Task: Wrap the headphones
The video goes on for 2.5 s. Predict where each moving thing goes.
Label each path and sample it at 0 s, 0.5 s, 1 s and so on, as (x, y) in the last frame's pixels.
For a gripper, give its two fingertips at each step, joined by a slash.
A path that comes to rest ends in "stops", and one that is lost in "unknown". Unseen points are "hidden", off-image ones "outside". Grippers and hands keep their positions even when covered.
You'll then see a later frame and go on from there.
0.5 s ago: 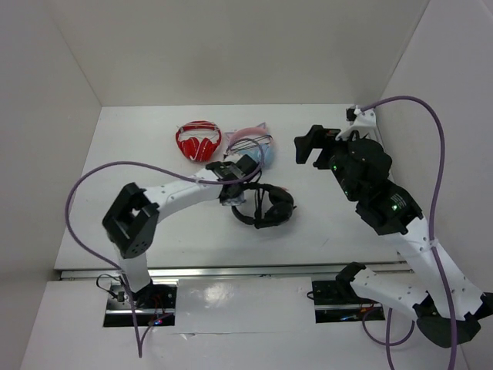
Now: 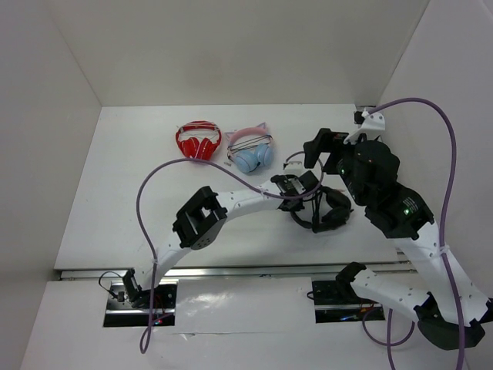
black headphones: (320, 209) (343, 220) (336, 219) stops
robot's left gripper: (290, 208)/(292, 208) (303, 213)/(326, 215) (280, 203)/(305, 207) (210, 186)/(240, 186) (141, 219)/(169, 217) (128, 229)/(154, 226)
robot's right gripper: (306, 144)/(337, 145) (310, 145)/(341, 146) (312, 150)/(343, 151) (324, 170)/(355, 169) (382, 208)/(413, 207) (400, 238)/(430, 236)

